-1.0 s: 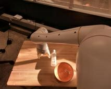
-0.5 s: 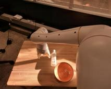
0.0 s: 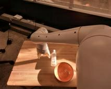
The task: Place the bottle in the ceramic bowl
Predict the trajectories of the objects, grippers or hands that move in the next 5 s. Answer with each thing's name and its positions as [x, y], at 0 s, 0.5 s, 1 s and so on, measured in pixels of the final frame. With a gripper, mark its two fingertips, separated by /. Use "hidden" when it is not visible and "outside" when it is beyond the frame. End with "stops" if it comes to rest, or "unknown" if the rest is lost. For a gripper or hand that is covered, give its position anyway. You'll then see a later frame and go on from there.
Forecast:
robot's right gripper: [39, 58]/[50, 57] [39, 58]/[50, 57] [40, 58]/[51, 57] [46, 54]/[56, 54] [49, 55]/[59, 54] [50, 57]/[59, 57] [50, 58]/[59, 58] [49, 59]/[58, 59] [50, 60]/[57, 60] [53, 59]/[54, 58] [53, 57]/[54, 57]

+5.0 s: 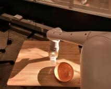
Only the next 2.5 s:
small clear plastic bottle: [53, 57] [58, 63] [63, 66] [63, 66] [65, 72] [66, 77]
robot's right gripper: [53, 57]/[54, 57] [58, 62]/[59, 62] [62, 65]/[66, 66] [58, 64]/[70, 67] stops

